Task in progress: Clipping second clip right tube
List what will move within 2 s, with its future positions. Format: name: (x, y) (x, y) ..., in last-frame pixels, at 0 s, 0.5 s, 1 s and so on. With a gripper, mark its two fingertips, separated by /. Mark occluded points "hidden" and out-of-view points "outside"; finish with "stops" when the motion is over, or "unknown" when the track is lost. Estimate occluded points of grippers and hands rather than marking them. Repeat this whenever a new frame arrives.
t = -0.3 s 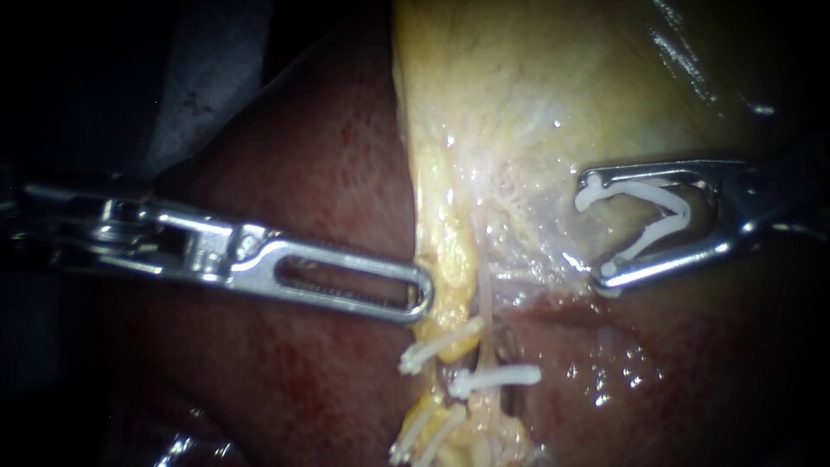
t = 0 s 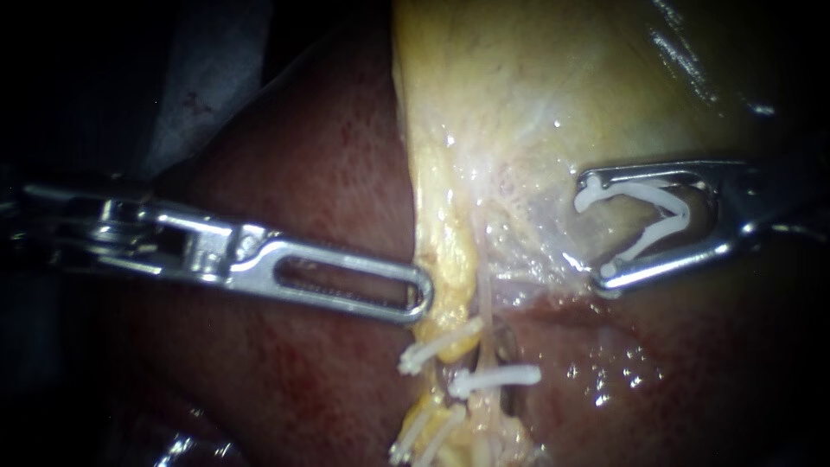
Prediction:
white surgical clip: (633, 222) (624, 254) (584, 289) (545, 324) (521, 345)
gallbladder with tubes: (564, 143) (551, 150) (548, 152) stops
left gripper: (432, 297)/(425, 300) (372, 269)/(367, 274) (367, 271)/(363, 276) (362, 274)/(358, 278) (359, 275)/(355, 279)
right gripper: (580, 179)/(594, 283) (567, 211)/(584, 315) (530, 251)/(546, 346) (494, 291)/(508, 377) (472, 315)/(485, 396)

